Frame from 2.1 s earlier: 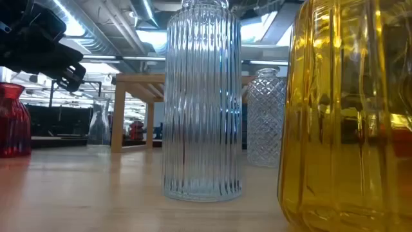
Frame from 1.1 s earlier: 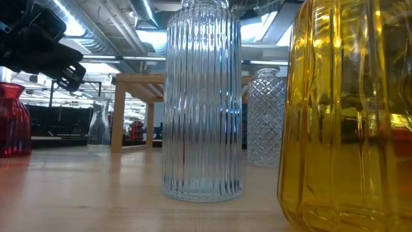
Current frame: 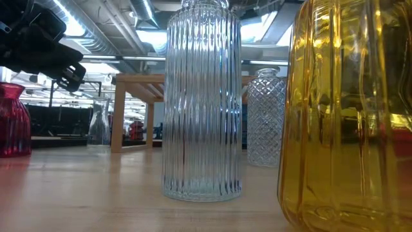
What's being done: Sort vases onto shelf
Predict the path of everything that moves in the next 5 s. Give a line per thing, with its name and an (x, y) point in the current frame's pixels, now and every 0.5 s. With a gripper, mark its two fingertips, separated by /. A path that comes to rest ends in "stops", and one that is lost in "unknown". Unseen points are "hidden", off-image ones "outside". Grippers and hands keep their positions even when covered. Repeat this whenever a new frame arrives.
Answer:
robot's left gripper: (77, 55)/(77, 55) (79, 56)/(79, 56) (87, 58)/(87, 58) (101, 18)/(101, 18) outside outside outside outside outside stops
robot's right gripper: (348, 86)/(348, 86) (335, 65)/(335, 65) (334, 1)/(334, 1) outside outside outside (314, 30)/(326, 30) (315, 88)/(328, 89) (325, 108)/(335, 107) (327, 118)/(335, 117) (328, 125)/(329, 125)

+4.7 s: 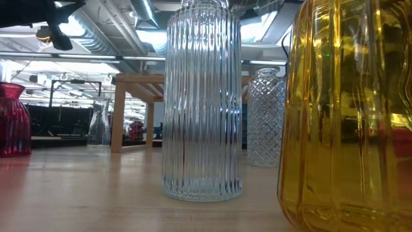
small yellow glass vase: hidden hidden (283, 66) (270, 70) (261, 72) (259, 72) (257, 70) stops
robot's left gripper: (84, 1)/(84, 1) (85, 2)/(85, 2) (88, 10)/(88, 10) (89, 12)/(89, 12) stops
robot's right gripper: (327, 125)/(335, 124) (333, 119)/(333, 119) (304, 73)/(304, 73) (269, 59)/(269, 59) (267, 67)/(267, 67) (261, 66)/(262, 66) (259, 64)/(261, 66) (258, 63)/(264, 66) (260, 58)/(266, 61) (257, 62)/(262, 65) (257, 67)/(262, 69)

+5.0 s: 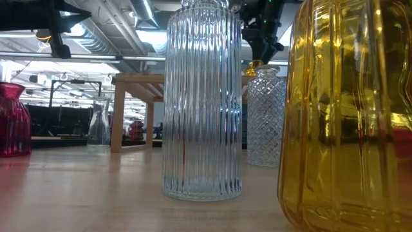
robot's right gripper: (257, 67)/(262, 69) (257, 63)/(263, 65) (263, 24)/(268, 32) outside outside outside (387, 23)/(387, 23) (400, 17)/(398, 20) outside outside outside

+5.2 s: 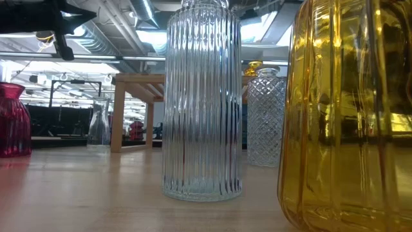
red glass vase: hidden hidden (366, 103) (285, 27) hidden hidden hidden hidden hidden hidden hidden
robot's right gripper: outside outside (340, 68)/(333, 71) outside (216, 33)/(218, 35) (213, 49)/(216, 51) (213, 51)/(219, 54) (216, 34)/(230, 42) (211, 45)/(214, 47) (212, 68)/(212, 68) (219, 74)/(219, 74)

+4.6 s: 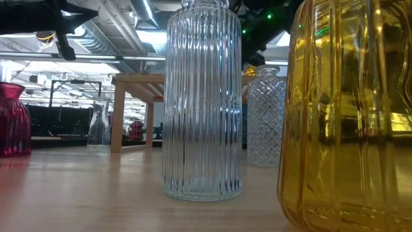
red ribbed glass vase: (9, 120) (9, 120) (9, 120) (9, 120) (9, 120) (9, 120) (9, 120) (9, 120) (9, 120) (21, 101) hidden
robot's left gripper: (97, 11)/(97, 11) (97, 11)/(97, 11) (98, 12)/(98, 12) (98, 12)/(98, 12) (98, 10)/(98, 10) outside (81, 17)/(81, 17) (30, 67)/(21, 59) (19, 92)/(12, 87) (8, 93)/(8, 92) outside
robot's right gripper: (214, 68)/(214, 68) (219, 75)/(219, 75) (222, 76)/(222, 76) (225, 76)/(225, 76) (228, 13)/(228, 13) outside/(254, 4) (261, 17)/(261, 27) (271, 30)/(271, 38) (276, 33)/(275, 40) (281, 38)/(280, 45) (270, 14)/(270, 21)

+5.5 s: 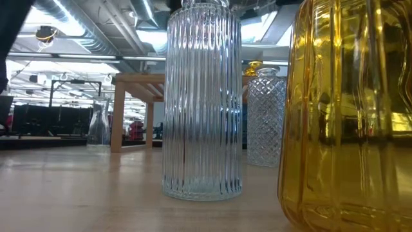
robot's left gripper: (199, 31)/(199, 30) (206, 50)/(207, 48) (211, 49)/(214, 45) (217, 46)/(220, 41) (191, 30)/(194, 24) (187, 29)/(190, 24) (188, 29)/(191, 24) (188, 29)/(191, 24) (178, 25)/(181, 20) (114, 63)/(117, 63) (100, 88)/(105, 87)
robot's right gripper: outside (255, 7)/(256, 14) (250, 12)/(252, 18) (251, 12)/(252, 18) (233, 32)/(234, 37) (222, 69)/(223, 69) (220, 74)/(220, 74) (219, 76)/(219, 76) (230, 45)/(230, 45) (271, 19)/(271, 19) (272, 15)/(272, 15)

